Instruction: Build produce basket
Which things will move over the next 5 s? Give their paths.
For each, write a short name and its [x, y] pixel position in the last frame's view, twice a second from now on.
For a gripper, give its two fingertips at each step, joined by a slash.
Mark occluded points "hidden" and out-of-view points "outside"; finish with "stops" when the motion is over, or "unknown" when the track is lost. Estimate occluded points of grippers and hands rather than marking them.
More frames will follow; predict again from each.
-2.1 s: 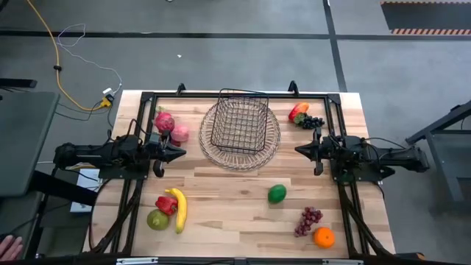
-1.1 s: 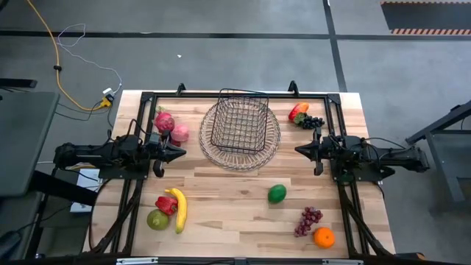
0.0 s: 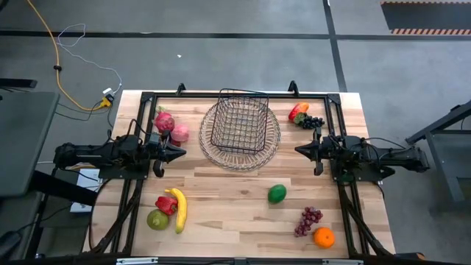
robot's right gripper: [294, 149]/[294, 149] [294, 149]/[294, 149] [294, 149]/[294, 149] [294, 149]/[294, 149] [294, 149]/[294, 149] [294, 149]/[294, 149] [294, 149]/[294, 149] [294, 149]/[294, 149] [294, 149]/[294, 149] [294, 149]/[294, 149] [317, 119]/[317, 118]

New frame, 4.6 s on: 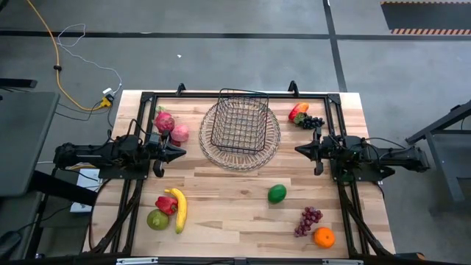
green lime: [277, 194] [277, 194] [277, 194] [277, 194] [277, 194] [280, 197] [283, 201] stops
robot's right gripper: [295, 148]/[295, 148] [315, 117]/[314, 117] [286, 147]/[289, 141] [288, 176]/[301, 176] [278, 187]/[293, 188] [272, 191]/[286, 191] [274, 192]/[287, 192] [279, 184]/[289, 182] [280, 192]/[289, 190] [275, 194]/[287, 187] [281, 204]/[287, 191]

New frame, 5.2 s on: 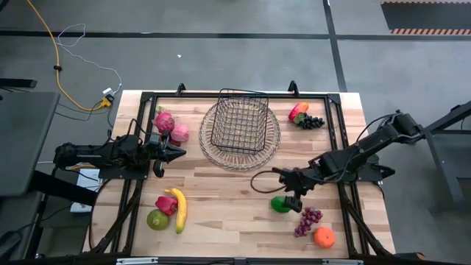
green lime: [281, 204] [281, 200] [280, 195] [276, 180] [270, 149] [270, 134] [269, 133] [269, 132] [263, 124] [250, 105] [244, 100]
robot's left gripper: [186, 153]/[186, 153] [186, 153]/[186, 153] [186, 153]/[186, 153] [186, 153]/[186, 153] [185, 153]/[185, 153] [178, 137]/[178, 137] [180, 127]/[180, 128] [192, 116]/[192, 126] stops
robot's right gripper: [283, 207]/[286, 192] [282, 208]/[285, 192] [281, 207]/[285, 191] [277, 195]/[280, 184] [261, 150]/[264, 142] [261, 141]/[264, 133] [261, 140]/[264, 132] [261, 140]/[263, 131] [260, 132]/[261, 124] [243, 109]/[251, 103] [234, 108]/[245, 107]

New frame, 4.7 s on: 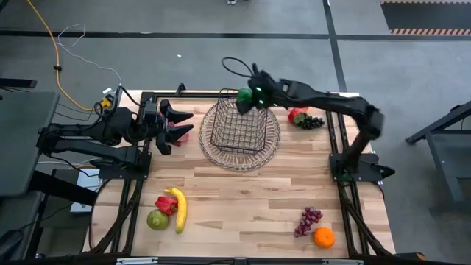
green lime: [245, 98] [243, 102] [241, 105] [240, 107] stops
robot's right gripper: [238, 104]/[248, 100] [234, 110]/[245, 110] [236, 109]/[246, 110] [234, 106]/[245, 108] [230, 104]/[246, 107] [242, 98]/[259, 90] [262, 126]/[276, 114] [283, 125]/[292, 116] [275, 136]/[279, 125] [302, 206]/[313, 196] [315, 235]/[335, 228]

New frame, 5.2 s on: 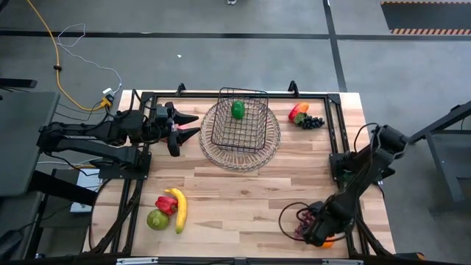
orange: [324, 237] [325, 237] [325, 238] [318, 234] [292, 200] [268, 144] [255, 114] [249, 110] stops
robot's right gripper: [316, 241]/[336, 233] [315, 239]/[334, 232] [317, 240]/[335, 233] [320, 249]/[331, 238] [282, 198]/[284, 189] [276, 158]/[271, 147] [250, 120]/[256, 109] [245, 119]/[251, 107] [250, 115]/[256, 102] [251, 117]/[259, 102] [250, 110]/[259, 96]

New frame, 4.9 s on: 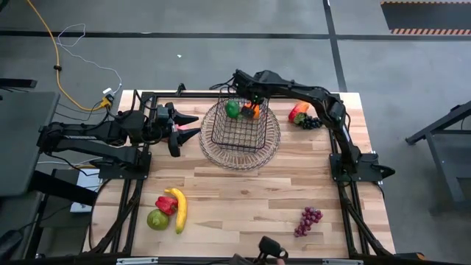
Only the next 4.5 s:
robot's left gripper: [199, 119]/[201, 129] [199, 119]/[201, 129] [199, 119]/[201, 129] [199, 118]/[201, 129] [202, 120]/[205, 130] [204, 121]/[207, 131] [204, 121]/[207, 133] [205, 129]/[207, 146] [180, 179]/[188, 189] [163, 191]/[167, 209]
robot's right gripper: [249, 112]/[258, 97] [247, 117]/[256, 102] [261, 136]/[267, 124] stops

